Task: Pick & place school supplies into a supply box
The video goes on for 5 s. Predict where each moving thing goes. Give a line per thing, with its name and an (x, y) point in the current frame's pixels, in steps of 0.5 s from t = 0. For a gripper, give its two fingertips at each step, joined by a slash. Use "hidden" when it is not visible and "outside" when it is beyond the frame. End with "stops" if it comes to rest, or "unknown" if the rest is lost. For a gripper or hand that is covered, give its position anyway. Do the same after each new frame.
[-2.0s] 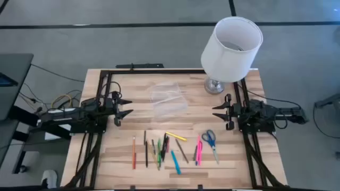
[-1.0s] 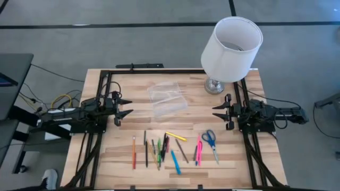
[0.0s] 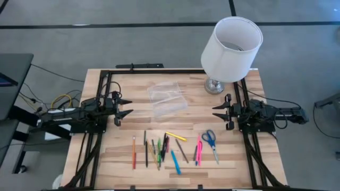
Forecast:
robot's left gripper: (133, 102)/(133, 110) (133, 102)/(133, 110) (133, 102)/(133, 110) (133, 104)/(133, 111) (132, 101)/(133, 107) (134, 106)/(134, 113) (132, 102)/(134, 110) (131, 98)/(133, 105) (136, 110)/(136, 116) stops
robot's right gripper: (212, 114)/(212, 109) (212, 114)/(212, 109) (212, 114)/(212, 109) (212, 111)/(213, 107) (213, 115)/(212, 110) (213, 114)/(212, 110) (214, 110)/(213, 106) (213, 108)/(213, 104) (210, 116)/(210, 113) (204, 116)/(205, 113) (207, 125)/(208, 123)

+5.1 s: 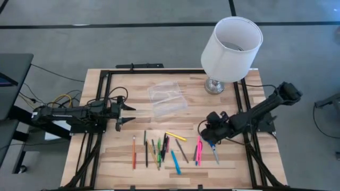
blue-handled scissors: (211, 145) (211, 145) (211, 145) (211, 145) (212, 144) (212, 144) (213, 144) (213, 144) (212, 142) (209, 139) (206, 136)
robot's right gripper: (205, 124)/(207, 123) (206, 133)/(208, 131) (207, 134)/(209, 132) (206, 136)/(211, 131) (207, 136)/(210, 133) (207, 138)/(209, 135) (208, 138)/(210, 135) (207, 136)/(209, 134) (206, 134)/(207, 132) (201, 132)/(202, 130) (197, 129)/(198, 127)

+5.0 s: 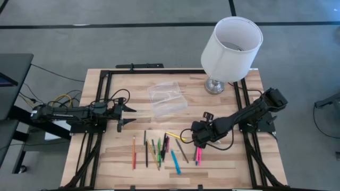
blue-handled scissors: (206, 136) (199, 128) (186, 104) (178, 92) (176, 94) (175, 97) (173, 100) (174, 104) stops
clear plastic supply box: (167, 99) (167, 99) (167, 99) (167, 99) (167, 99) (167, 99) (167, 100) (170, 103) (173, 103) (174, 100) (173, 97)
robot's right gripper: (197, 129)/(198, 127) (187, 121)/(188, 118) (174, 98)/(175, 96) (167, 90)/(167, 87) (160, 94)/(160, 91) (159, 97)/(159, 94) (163, 101)/(163, 99) (163, 108)/(163, 105) (164, 111)/(164, 109) (162, 112)/(162, 110) (162, 104)/(162, 102)

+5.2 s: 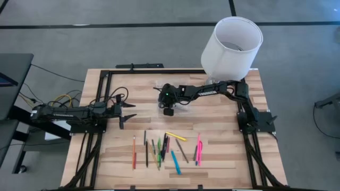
robot's left gripper: (136, 106)/(137, 114) (136, 106)/(137, 114) (136, 106)/(137, 114) (136, 106)/(137, 114) (136, 106)/(137, 114) (136, 109)/(137, 116) (137, 120)/(135, 128) (143, 126)/(142, 134) (138, 132)/(142, 138) (132, 137)/(136, 143) (130, 140)/(135, 145)
robot's right gripper: (162, 104)/(162, 102) (160, 106)/(161, 101) (161, 105)/(162, 101) (169, 110)/(169, 106) (183, 118)/(183, 114) (192, 129)/(192, 123) (191, 134)/(190, 129) (192, 137)/(191, 132) (195, 141)/(193, 136) (197, 146)/(196, 141) (198, 146)/(196, 141)

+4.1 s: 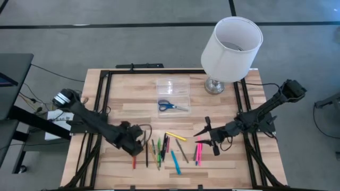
orange pencil: (133, 153) (133, 153) (133, 153) (133, 153) (133, 153) (133, 153) (132, 152) (131, 150) (129, 146) hidden hidden
robot's left gripper: (136, 135)/(139, 142) (131, 136)/(135, 142) (130, 140)/(135, 145) (130, 142)/(134, 147) (131, 143)/(136, 149) (132, 144)/(135, 148) (133, 145)/(135, 147) (132, 143)/(133, 145) (131, 138)/(132, 140) (132, 138)/(132, 138) (131, 135)/(131, 135)

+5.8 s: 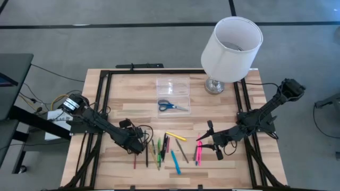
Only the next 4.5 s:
orange pencil: hidden hidden hidden hidden hidden hidden hidden (125, 124) (122, 104) (122, 104)
robot's left gripper: (130, 132)/(131, 136) (132, 135)/(133, 137) (133, 136)/(133, 137) (133, 136)/(133, 137) (133, 138)/(133, 138) (137, 136)/(137, 136) (135, 130)/(135, 130) (125, 106)/(128, 110) (124, 94)/(130, 98) (125, 99)/(130, 104)

